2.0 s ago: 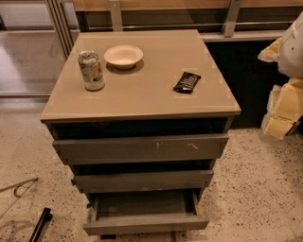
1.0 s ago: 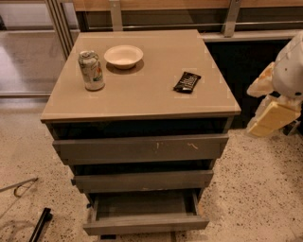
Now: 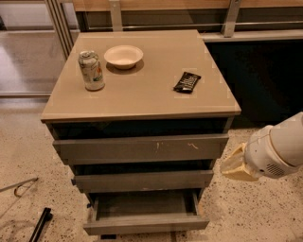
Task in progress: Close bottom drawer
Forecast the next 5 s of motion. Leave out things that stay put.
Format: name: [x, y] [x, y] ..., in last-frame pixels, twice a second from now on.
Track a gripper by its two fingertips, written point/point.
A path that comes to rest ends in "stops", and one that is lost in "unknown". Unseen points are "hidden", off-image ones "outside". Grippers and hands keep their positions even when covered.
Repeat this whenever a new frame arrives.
robot gripper: [221, 168]/[222, 173] [220, 178]/[221, 184] [211, 209]/[212, 215] [202, 233]/[203, 236] [198, 240]/[199, 240] [196, 240]/[197, 240] [190, 238]/[192, 240] [189, 238]/[190, 240] [187, 239]/[188, 240] [183, 240]/[185, 240] [180, 239]/[181, 240]

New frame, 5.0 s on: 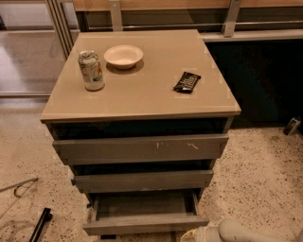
gray drawer: [146, 213] [146, 213] [146, 213] [146, 213] [146, 213] [146, 211] [146, 208] [145, 205] [145, 202] [145, 198] [145, 197]
robot gripper: [180, 239]/[181, 240] [180, 238]/[181, 240] [180, 236]/[181, 240] [178, 232]/[179, 235] [177, 227]/[178, 231] [176, 225]/[176, 228] [175, 220]/[175, 224] [174, 216]/[174, 219] [173, 211]/[173, 214] [172, 206]/[172, 210] [172, 207]/[172, 210]

